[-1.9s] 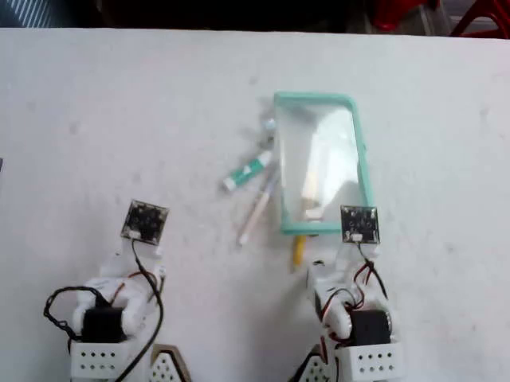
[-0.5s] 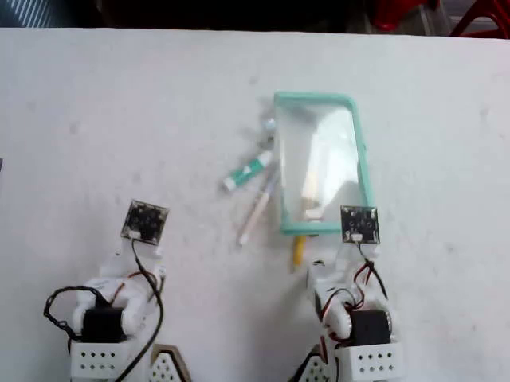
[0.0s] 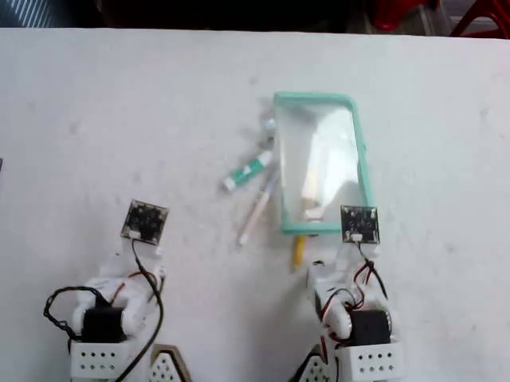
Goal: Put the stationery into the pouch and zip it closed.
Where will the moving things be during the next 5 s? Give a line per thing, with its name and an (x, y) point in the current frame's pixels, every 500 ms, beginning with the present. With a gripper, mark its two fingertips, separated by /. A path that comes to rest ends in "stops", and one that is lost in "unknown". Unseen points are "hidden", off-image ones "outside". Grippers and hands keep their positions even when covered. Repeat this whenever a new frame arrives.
left gripper: (148, 231)/(154, 232) (148, 231)/(154, 232) (148, 231)/(154, 232) (148, 231)/(154, 232) (146, 223)/(152, 224) (150, 202)/(155, 204) (189, 192)/(193, 194) (194, 190)/(197, 191) (202, 200)/(205, 202) (208, 202)/(211, 205) (223, 193)/(228, 197)
right gripper: (349, 231)/(355, 231) (349, 231)/(355, 231) (349, 231)/(355, 231) (349, 231)/(355, 231) (349, 230)/(356, 230) (350, 230)/(356, 230) (350, 230)/(356, 230) (356, 225)/(363, 225) (374, 220)/(381, 220) (409, 203)/(417, 204) (392, 175)/(401, 175)

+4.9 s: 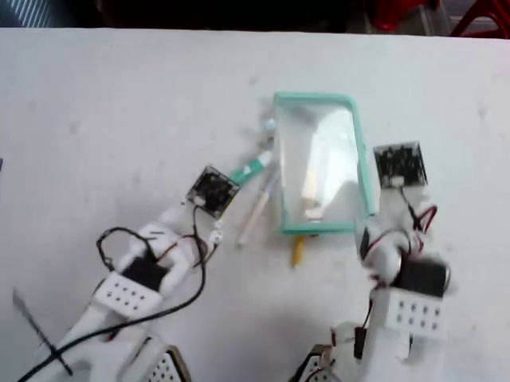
clear pouch with teal zipper: (322, 163) (322, 163) (322, 163) (322, 163) (315, 165) (296, 169) (278, 173) (280, 172) (281, 175) stops
light blue eraser: (269, 132) (269, 132) (269, 132) (269, 132) (265, 135) (253, 141) (241, 148) stops
left gripper: (222, 193)/(227, 197) (227, 193)/(232, 197) (229, 193)/(234, 197) (231, 194)/(236, 198) (233, 196)/(237, 199) stops
right gripper: (396, 180)/(404, 180) (378, 154)/(387, 153) (373, 142)/(384, 142) (385, 145)/(396, 147) (378, 144)/(389, 145) (352, 150)/(363, 148) (326, 156)/(336, 151) (355, 127)/(367, 124) (357, 138)/(369, 137) (346, 142)/(357, 139) (353, 140)/(363, 137)

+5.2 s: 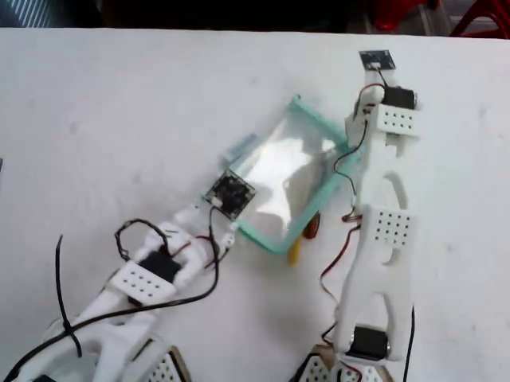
right gripper: (360, 139)/(371, 138) (360, 140)/(371, 138) (360, 142)/(371, 140) (363, 141)/(373, 140) (361, 148)/(370, 146) (354, 144)/(361, 142) (351, 139)/(359, 137) (352, 126)/(363, 123) (361, 86)/(381, 83) (367, 108)/(386, 106) (358, 131)/(371, 128)

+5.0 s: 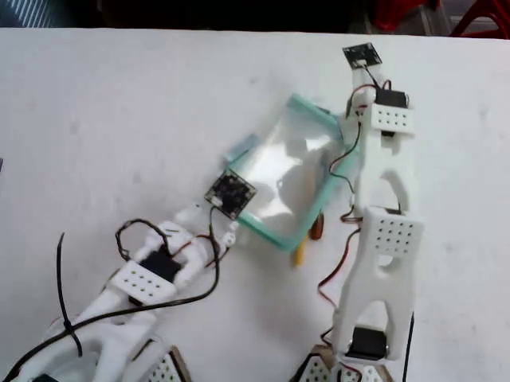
clear pouch with teal zipper: (288, 174) (299, 170) (314, 166) (300, 173) (308, 183) (308, 183) (308, 183) (302, 185) (300, 187) (301, 188) (301, 181)
right gripper: (358, 131)/(371, 128) (358, 134)/(364, 132) (355, 126)/(362, 123) (355, 125)/(363, 121) (366, 96)/(382, 89) (379, 87)/(397, 81) (374, 124)/(390, 118) (358, 129)/(367, 125) (351, 124)/(357, 121) (350, 113)/(355, 110) (345, 87)/(350, 83)

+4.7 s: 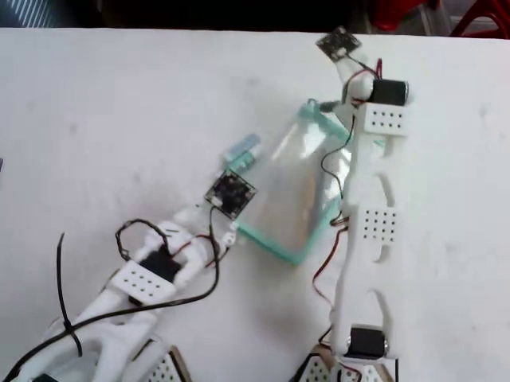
clear pouch with teal zipper: (301, 188) (301, 177) (299, 176) (290, 214) (280, 252) (273, 276) (269, 280) (263, 290) (256, 240) (260, 224) (254, 249)
left gripper: (236, 198)/(241, 201) (232, 182)/(246, 200) (227, 172)/(249, 204) (215, 190)/(245, 224) (204, 207)/(240, 244) (199, 220)/(235, 262) (203, 225)/(229, 277) (214, 231)/(239, 279) (197, 217)/(228, 258) (185, 203)/(229, 235) (173, 204)/(225, 237)
right gripper: (350, 109)/(355, 106) (342, 72)/(347, 68) (334, 54)/(340, 50) (325, 111)/(332, 106) (316, 168)/(324, 163) (293, 207)/(302, 201) (250, 218)/(257, 211) (233, 232)/(238, 223) (255, 153)/(261, 147) (235, 146)/(242, 140) (217, 162)/(224, 155)

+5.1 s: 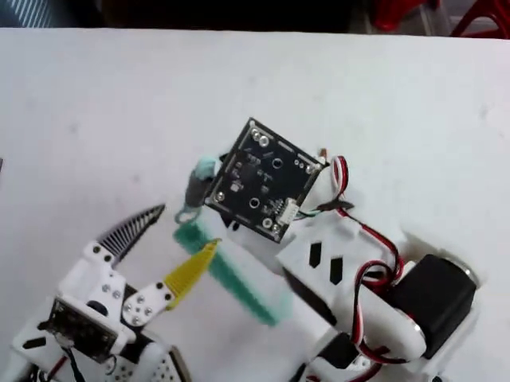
clear pouch with teal zipper: (247, 259) (215, 256) (223, 243) (219, 212) (215, 181) (195, 175) (209, 199) (216, 197) (223, 195) (229, 193) (229, 204)
left gripper: (166, 205)/(219, 240) (182, 207)/(231, 247) (201, 217)/(240, 259) (191, 205)/(220, 226) (182, 192)/(199, 193) (166, 177)/(182, 179) (180, 190)/(200, 190) (190, 195)/(210, 197) (199, 200)/(220, 205) (209, 205)/(229, 212) (198, 206)/(241, 220)
right gripper: (212, 166)/(219, 158) (214, 178)/(223, 166) (234, 159)/(245, 147) (286, 142)/(295, 134) (337, 126)/(346, 122) (322, 152)/(331, 148) (307, 162)/(316, 157) (305, 166)/(315, 160) (304, 170)/(314, 164) (303, 174)/(313, 167) (297, 173)/(307, 166)

